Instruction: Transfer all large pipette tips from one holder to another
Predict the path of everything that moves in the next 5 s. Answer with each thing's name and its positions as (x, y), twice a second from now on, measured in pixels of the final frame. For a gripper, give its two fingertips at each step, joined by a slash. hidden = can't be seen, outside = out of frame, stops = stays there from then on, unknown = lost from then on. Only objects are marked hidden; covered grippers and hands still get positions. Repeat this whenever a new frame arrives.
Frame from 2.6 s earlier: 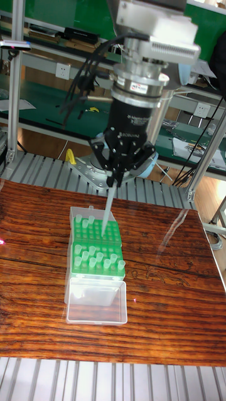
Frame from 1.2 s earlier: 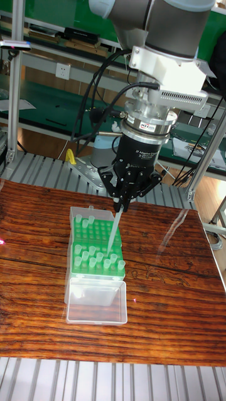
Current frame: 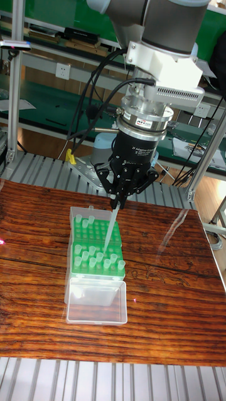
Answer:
large translucent pipette tip: (111, 227) (111, 228) (112, 229) (112, 230) (113, 231) (111, 240) (107, 254) (103, 265) stops
black two-finger gripper: (113, 209)/(121, 209) (113, 210)/(121, 210) (113, 211)/(122, 211) (114, 212)/(122, 212) (114, 213)/(122, 213) (114, 214)/(123, 214) (113, 215)/(125, 215) (110, 216)/(124, 216) (100, 215)/(113, 215) (90, 217)/(102, 217) (82, 223)/(94, 223)

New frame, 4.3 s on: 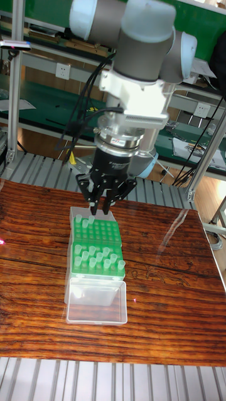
large translucent pipette tip: (83, 238) (83, 238) (83, 238) (83, 238) (83, 238) (83, 238) (83, 237) (83, 237) (83, 237) (83, 233) (84, 229)
black two-finger gripper: (94, 215)/(106, 214) (84, 221)/(96, 221) (82, 225)/(93, 225) (81, 228)/(92, 228) (80, 229)/(92, 229) (80, 227)/(91, 227) (80, 225)/(90, 226) (81, 225)/(90, 225) (82, 224)/(90, 224) (83, 220)/(90, 220) (84, 215)/(91, 215)

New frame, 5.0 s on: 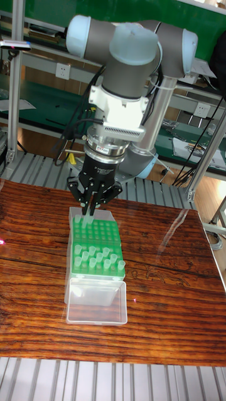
large translucent pipette tip: (84, 229) (87, 222) (88, 216) (90, 209) (93, 200) (96, 191) (104, 193) (117, 201) (128, 209) (129, 217) (129, 223)
black two-finger gripper: (84, 215)/(91, 215) (88, 208)/(95, 209) (89, 202)/(97, 202) (91, 194)/(98, 195) (94, 184)/(102, 184) (98, 173)/(106, 174) (106, 173)/(114, 174) (118, 181)/(127, 181) (129, 189)/(137, 189) (131, 197)/(139, 197) (133, 203)/(141, 203)

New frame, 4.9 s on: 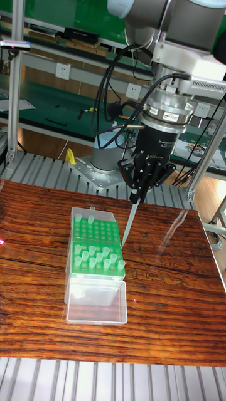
large translucent pipette tip: (130, 223) (128, 223) (125, 222) (125, 223) (125, 224) (125, 225) (125, 227) (121, 239) (118, 252) (114, 261) (114, 261)
black two-finger gripper: (133, 203)/(141, 203) (132, 203)/(139, 203) (130, 203)/(137, 203) (129, 204)/(137, 204) (129, 205)/(136, 205) (129, 206)/(136, 206) (129, 208)/(137, 207) (128, 208)/(137, 207) (127, 208)/(137, 207) (124, 208)/(135, 207) (114, 207)/(124, 206)

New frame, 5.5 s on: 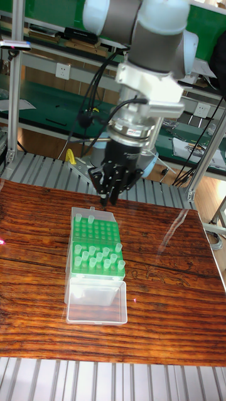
black two-finger gripper: (103, 206)/(113, 205) (99, 207)/(109, 206) (94, 209)/(104, 208) (92, 212)/(102, 211) (91, 214)/(100, 213) (89, 217)/(99, 216) (88, 220)/(97, 219) (87, 222)/(96, 221) (87, 222)/(95, 222) (88, 221)/(95, 221) (88, 218)/(95, 218)

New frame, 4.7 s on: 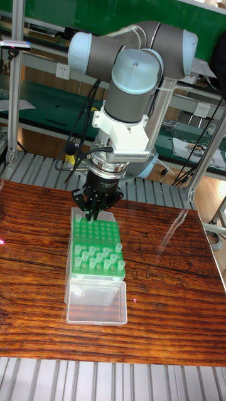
large translucent pipette tip: (88, 233) (88, 230) (88, 226) (89, 222) (90, 217) (91, 211) (92, 205) (93, 199) (98, 198) (107, 198) (112, 198)
black two-finger gripper: (88, 221)/(95, 220) (87, 217)/(94, 216) (88, 212)/(95, 212) (89, 207)/(96, 206) (91, 201)/(98, 201) (92, 195)/(99, 195) (93, 188)/(100, 188) (94, 181)/(101, 181) (99, 179)/(107, 179) (108, 178)/(115, 178) (113, 177)/(121, 178)

